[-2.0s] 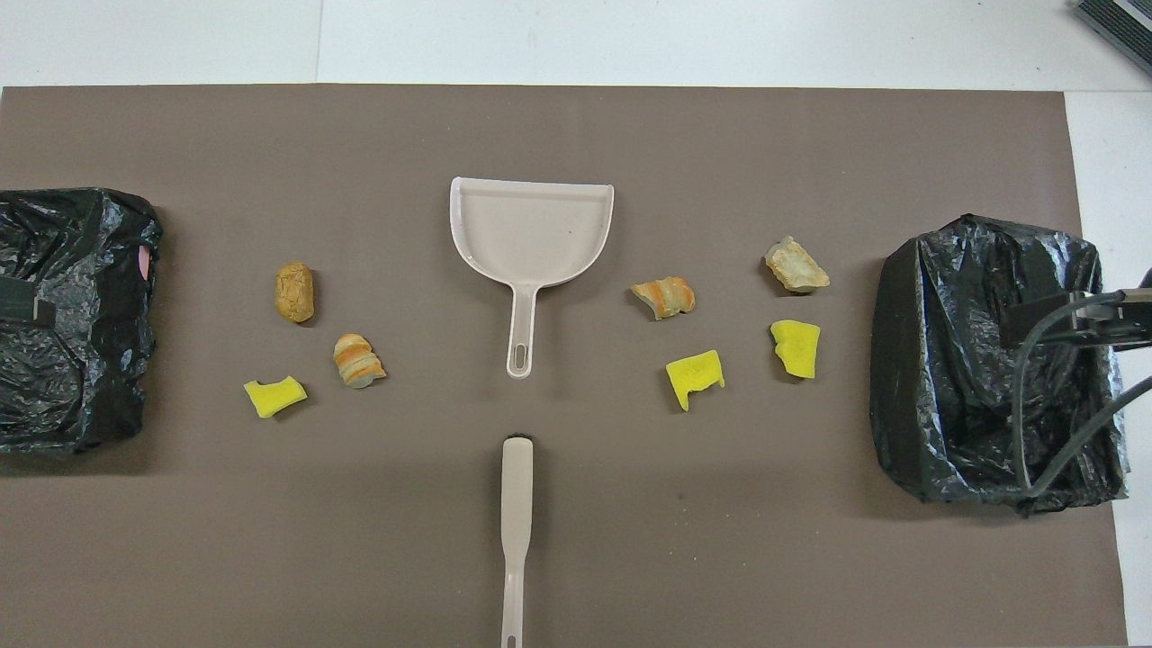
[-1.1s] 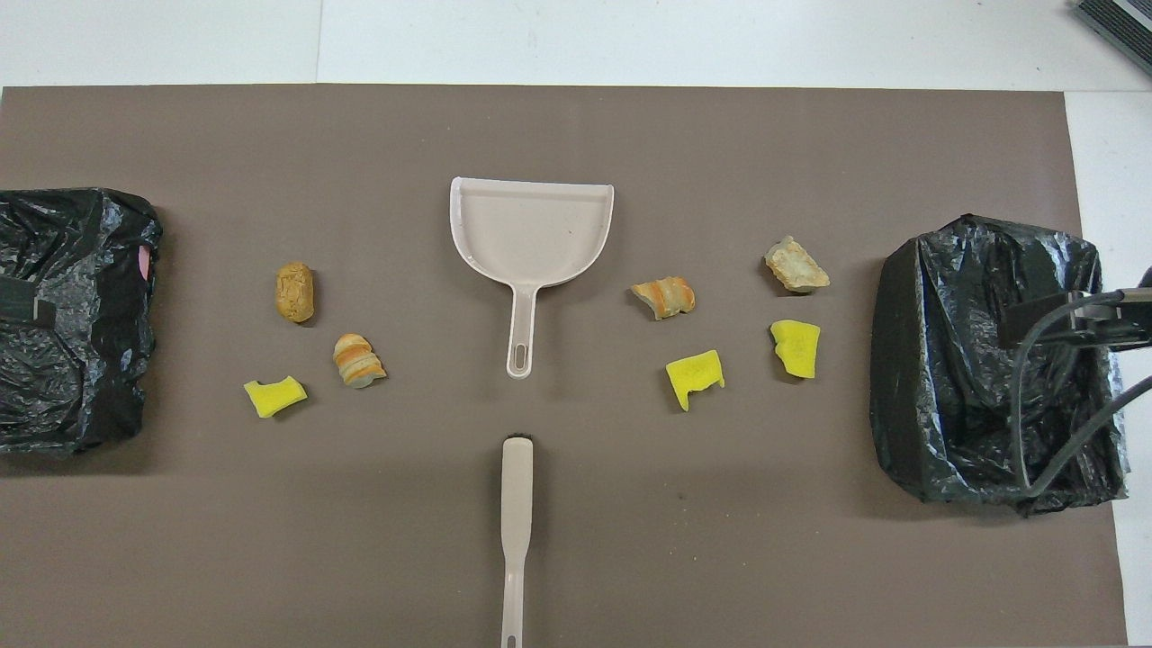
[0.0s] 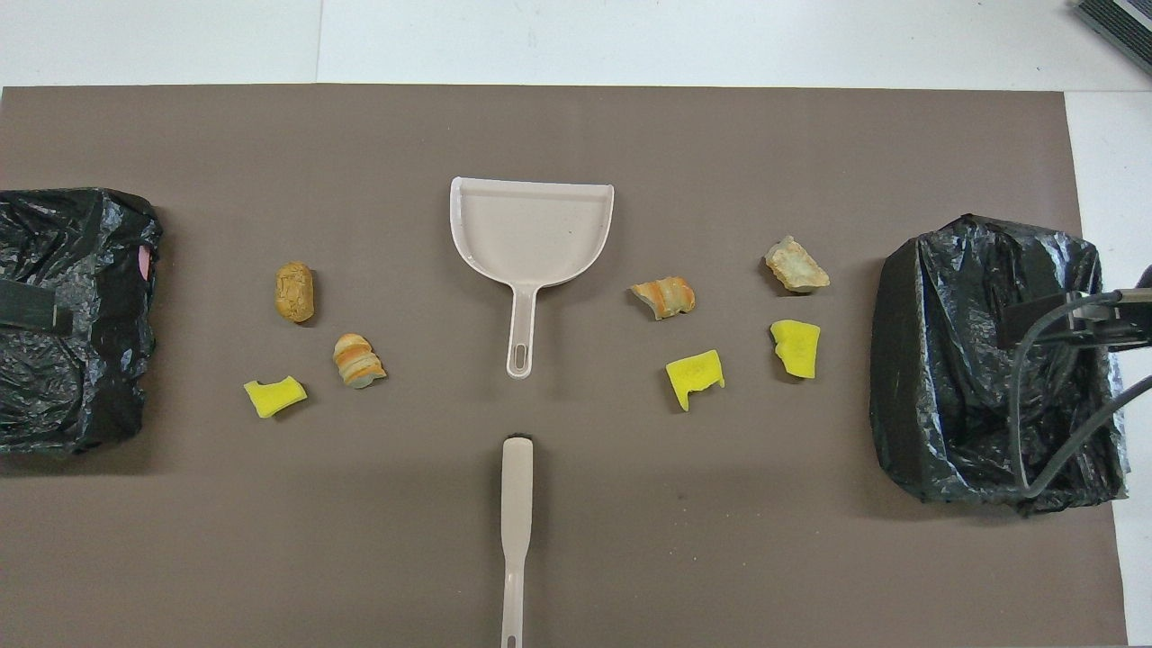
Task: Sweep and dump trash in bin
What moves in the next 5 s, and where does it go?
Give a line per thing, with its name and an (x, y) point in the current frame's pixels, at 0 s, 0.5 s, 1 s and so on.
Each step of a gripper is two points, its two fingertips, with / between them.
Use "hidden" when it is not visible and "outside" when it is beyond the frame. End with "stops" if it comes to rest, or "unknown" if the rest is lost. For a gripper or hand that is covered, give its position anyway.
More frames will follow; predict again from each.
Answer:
beige hand brush: (515, 540) (515, 540) (515, 540) (515, 540) (515, 540) (515, 540) (516, 541) (512, 539) (497, 530) (422, 498) (260, 424)
robot's left gripper: (52, 322)/outside (84, 344)/outside (256, 449)/(157, 440) (463, 518)/(377, 512) (554, 584)/(480, 577) (553, 605)/(484, 599) (545, 604)/(485, 600) (516, 602)/(497, 601) (467, 578)/(445, 576) (353, 562)/(329, 560) (232, 460)/(208, 461)
robot's right gripper: (1106, 339)/(1003, 337) (1104, 341)/(1001, 339) (1101, 343)/(998, 341) (1089, 345)/(988, 344) (991, 339)/(897, 348) (865, 321)/(779, 326) (817, 317)/(734, 319) (805, 317)/(723, 318) (755, 307)/(676, 304) (664, 313)/(590, 309) (563, 317)/(496, 308)

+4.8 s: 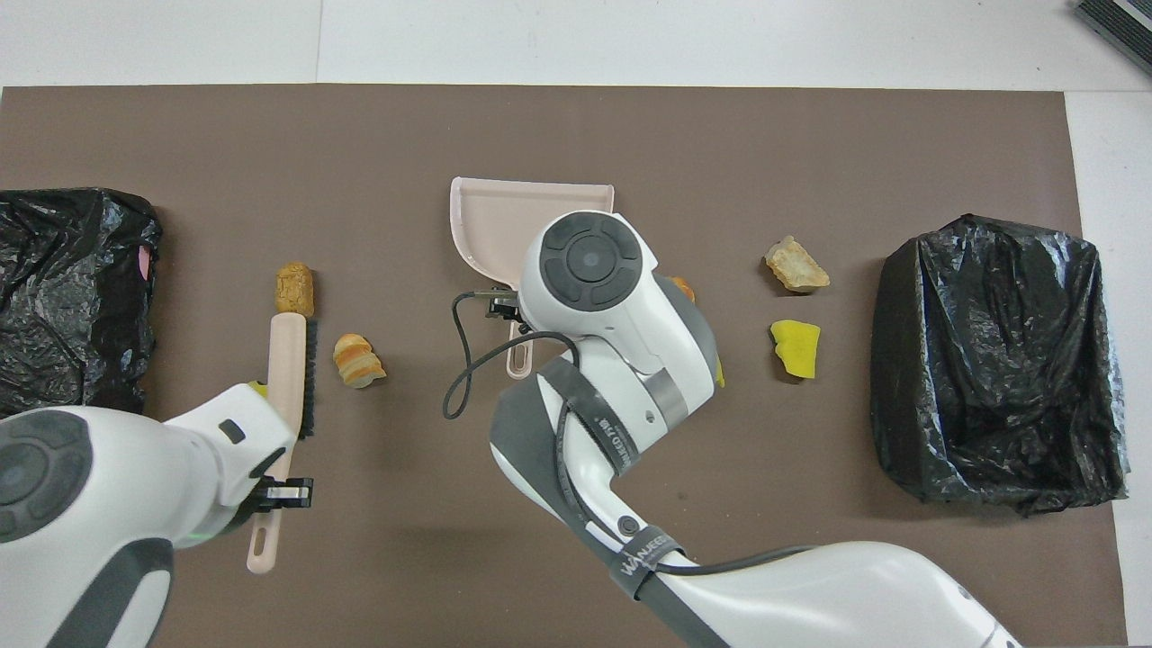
beige dustpan: (531, 252) (531, 252) (528, 252) (534, 251) (559, 271) (582, 328) (589, 366) stops
beige hand brush: (281, 436) (219, 402) (177, 383) (168, 382) (176, 390) (212, 407) (268, 411) (331, 401) (372, 389) (355, 384) (409, 401)
orange-striped bread piece: (358, 360) (358, 360) (358, 360) (358, 360) (358, 360) (358, 360) (360, 361) (388, 354) (421, 344) (421, 344) (454, 339)
yellow sponge scrap: (275, 396) (275, 396) (275, 396) (275, 396) (275, 396) (282, 397) (311, 396) (372, 389) (422, 382) (416, 382) (455, 381)
robot's left gripper: (277, 490)/(253, 490) (181, 439)/(157, 440) (163, 438)/(140, 439) (163, 438)/(140, 439) (171, 439)/(148, 444) (214, 459)/(193, 464) (279, 453)/(259, 457) (357, 445)/(338, 450) (391, 425)/(372, 430) (369, 428)/(350, 434) (433, 447)/(414, 450)
robot's right gripper: (584, 320)/(514, 313) (558, 314)/(494, 309) (537, 318)/(512, 317) (549, 320)/(527, 324) (625, 312)/(607, 328) (656, 335)/(647, 357) (672, 352)/(672, 376) (662, 351)/(663, 374) stops

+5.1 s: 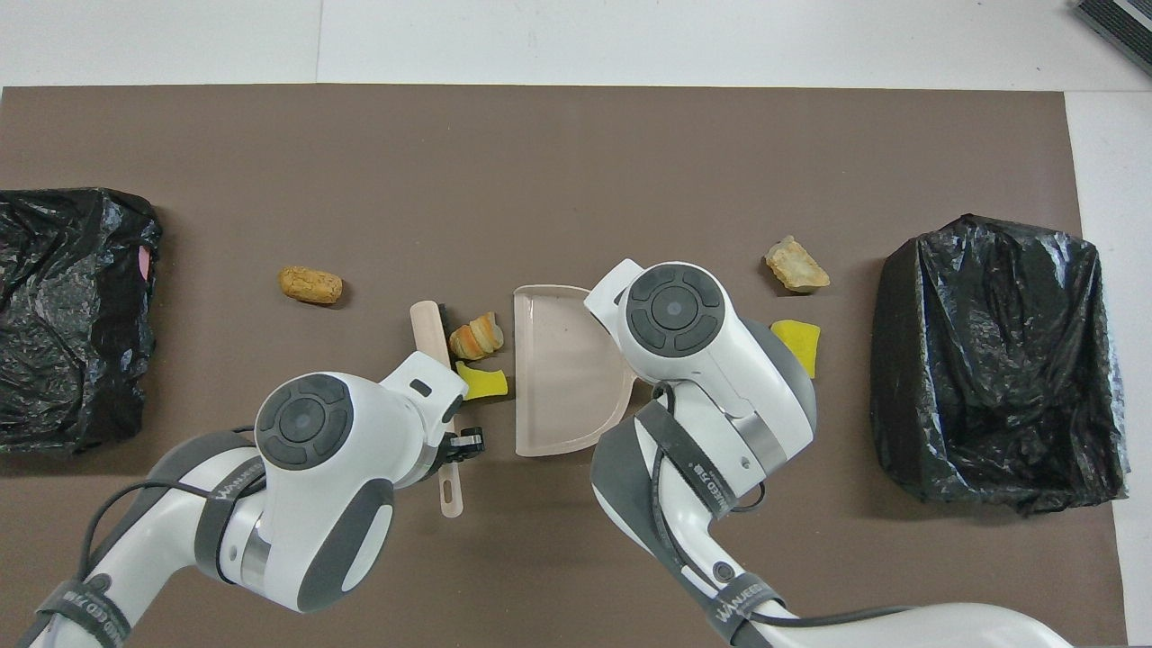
beige dustpan: (589, 371) (589, 371) (589, 371) (589, 371) (589, 371) (589, 371) (589, 371) (591, 367) (597, 358) (611, 336) (632, 312)
beige hand brush: (441, 403) (507, 416) (462, 399) (351, 345) (259, 319) (288, 337) (390, 379) (459, 411) (464, 419) (477, 446) (494, 480)
brown oval nugget: (311, 284) (311, 284) (311, 284) (311, 284) (314, 285) (346, 293) (450, 332) (528, 361) (543, 360) (562, 341) (584, 319)
orange-striped bread piece: (475, 337) (547, 326) (547, 326) (547, 326) (547, 326) (547, 326) (560, 325) (582, 323) (592, 320) (609, 300) (631, 276)
yellow sponge scrap: (481, 380) (551, 394) (553, 394) (553, 394) (553, 394) (553, 394) (554, 396) (562, 397) (577, 396) (597, 379) (621, 357)
robot's left gripper: (455, 448)/(436, 452) (519, 463)/(500, 465) (475, 446)/(455, 450) (304, 373)/(282, 377) (224, 365)/(203, 365) (280, 382)/(260, 380) (392, 425)/(374, 422) (478, 471)/(460, 466) (481, 471)/(462, 470) (468, 480)/(448, 482) (512, 558)/(492, 559)
robot's right gripper: (662, 351)/(663, 374) (663, 351)/(663, 374) (663, 351)/(663, 374) (663, 351)/(664, 374) (663, 351)/(664, 374) (663, 351)/(664, 373) (662, 349)/(663, 372) (663, 349)/(663, 372) (670, 343)/(671, 366) (689, 318)/(690, 340) (751, 280)/(754, 304)

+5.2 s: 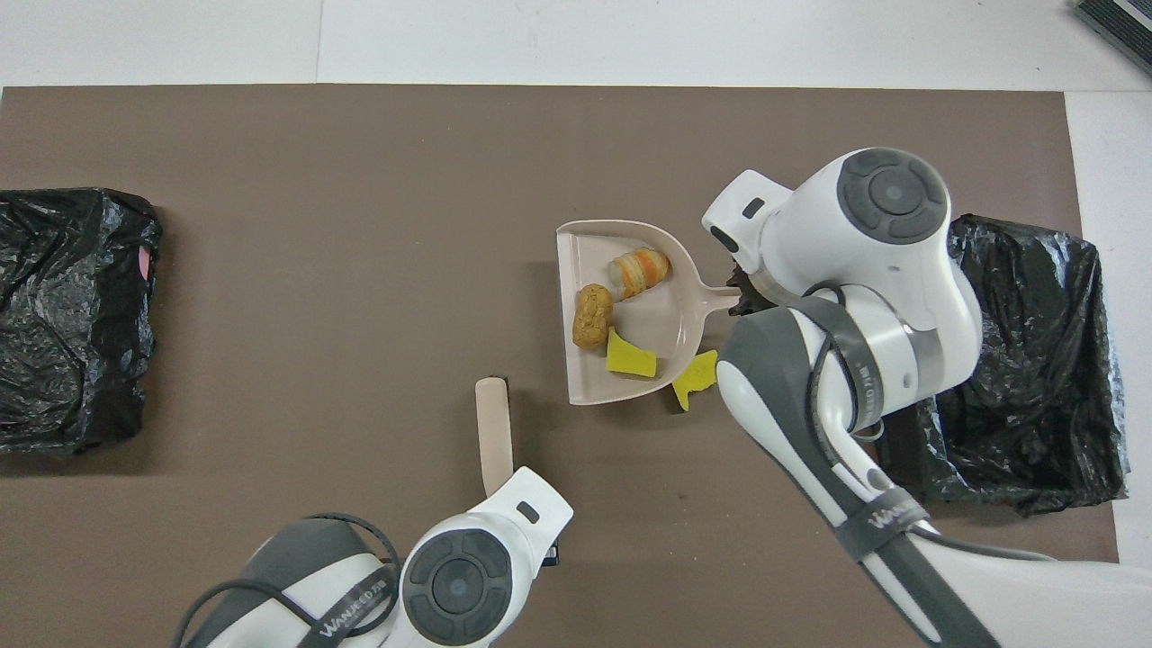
beige dustpan: (641, 310) (789, 287) (883, 280) (1033, 307) (1101, 364) (1109, 367) (1114, 368) (1120, 355) (1123, 341) (1129, 338) (1128, 330)
beige hand brush: (499, 490) (504, 533) stops
brown oval nugget: (592, 317) (736, 296) (826, 290) (971, 313) (1023, 366) (949, 362) stops
orange-striped bread piece: (639, 272) (779, 247) (869, 240) (1016, 266) (1068, 322) (974, 316) stops
yellow sponge scrap: (630, 355) (779, 336) (871, 332) (1014, 361) (1065, 413) (1062, 414) (1060, 412) (1061, 395) (1062, 384) (1057, 385) (1049, 385)
robot's left gripper: (513, 575)/(493, 576) (509, 587)/(489, 588) (524, 578)/(469, 581) (493, 482)/(423, 498) (412, 421)/(342, 439) (296, 388)/(216, 403) (203, 359)/(112, 369) (126, 305)/(20, 314) (111, 275)/(1, 284) (87, 269)/outside (91, 280)/outside
robot's right gripper: (795, 268)/(798, 292) (918, 248)/(923, 273) (1105, 267)/(1109, 294) outside outside outside outside outside outside outside outside

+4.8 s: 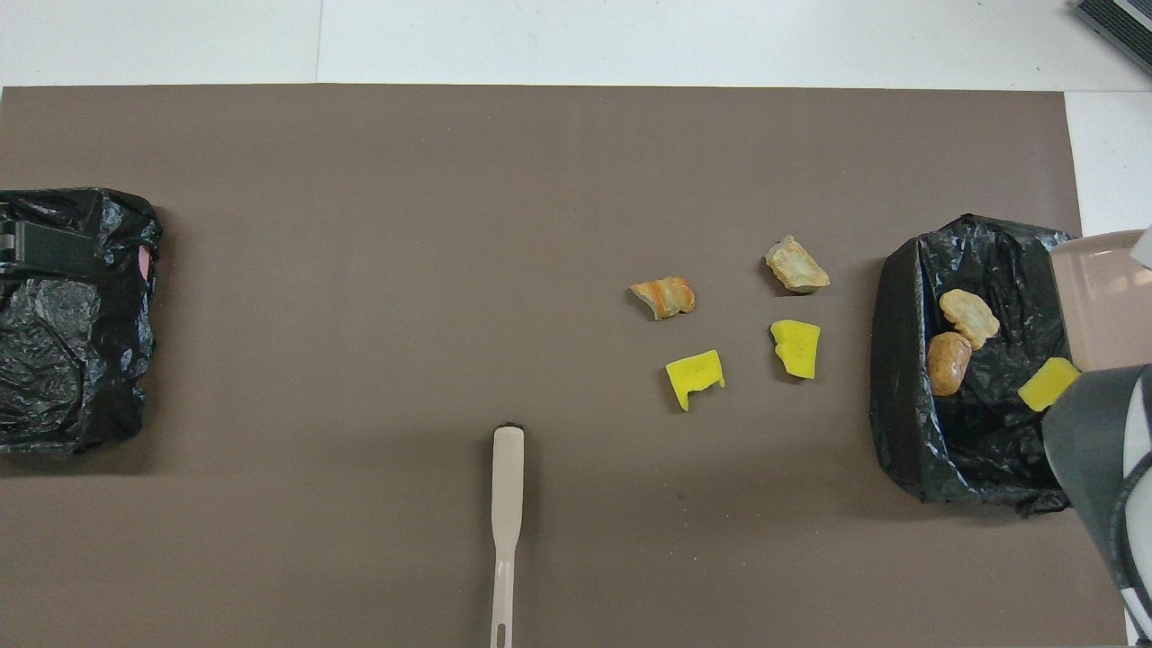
beige dustpan: (1141, 337) (1100, 318) (995, 301) (866, 273) (818, 264) (702, 257) (536, 257) (525, 257) (531, 255) stops
robot's left gripper: (89, 275)/outside (90, 282)/outside (73, 281)/outside (47, 280)/outside (47, 268)/outside (46, 261)/outside (48, 262)/outside (61, 278)/outside (58, 278)/outside (62, 281)/outside (198, 254)/(100, 265)
robot's right gripper: outside outside (1099, 328)/(1084, 354) (958, 347)/(934, 364) (790, 343)/(764, 351) (638, 334)/(612, 335) (544, 327)/(521, 326) (533, 324)/(511, 323) (554, 314)/(508, 310) (574, 319)/(502, 314) (584, 411)/(508, 407)

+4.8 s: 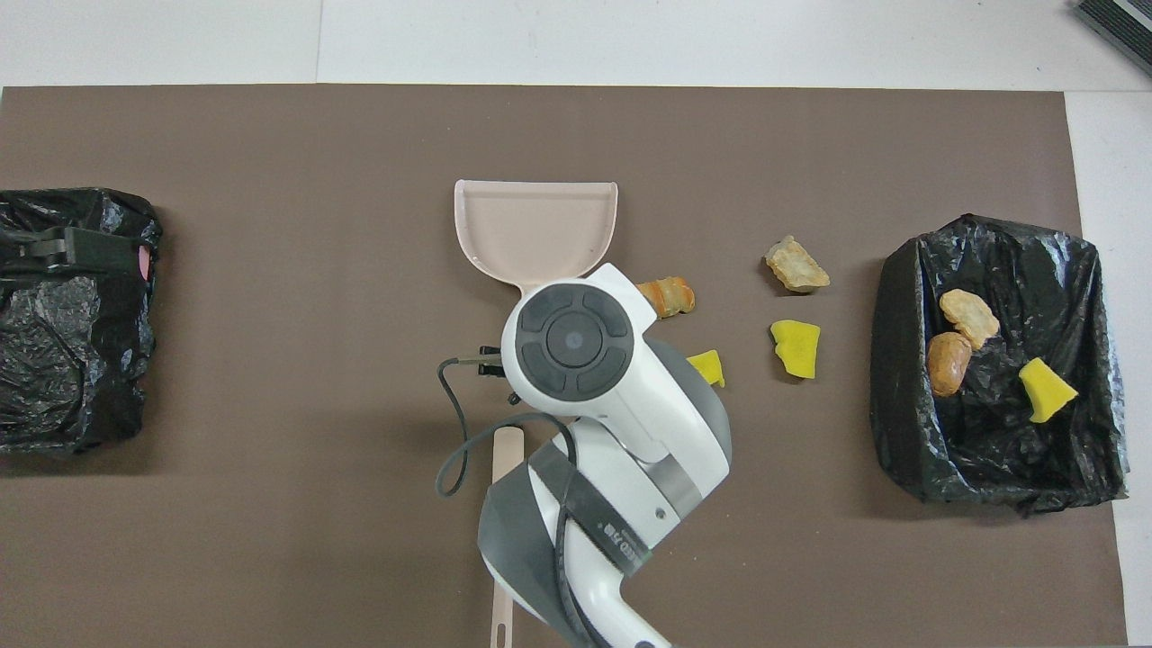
beige dustpan: (535, 254) (535, 254) (535, 254) (535, 254) (535, 254) (535, 254) (540, 237) (527, 272) (515, 322) (524, 332) (528, 332)
beige hand brush: (506, 535) (506, 535) (506, 535) (506, 535) (506, 535) (510, 533) (595, 520) (693, 483) (794, 401) (851, 341) (830, 337)
pale bread chunk: (796, 265) (796, 265) (796, 265) (796, 265) (796, 265) (796, 265) (796, 265) (796, 265) (796, 265) (796, 265) (773, 268)
robot's left gripper: (131, 261)/(27, 272) (283, 221)/(195, 230) (460, 260)/(386, 256) (538, 302)/(469, 296) (571, 342)/(505, 338) (545, 337)/(508, 334) (518, 327)/(497, 320) (451, 335)/(435, 317) (395, 367)/(387, 344) (415, 367)/(410, 345) (418, 369)/(412, 346)
robot's right gripper: (586, 369)/(510, 366) (569, 483)/(494, 477) (549, 563)/(478, 560) (541, 580)/(484, 577) (523, 583)/(492, 582) (537, 580)/(518, 578) (620, 569)/(600, 569) (705, 540)/(684, 542) (818, 446)/(797, 449) (876, 363)/(857, 367) (846, 374)/(827, 377)

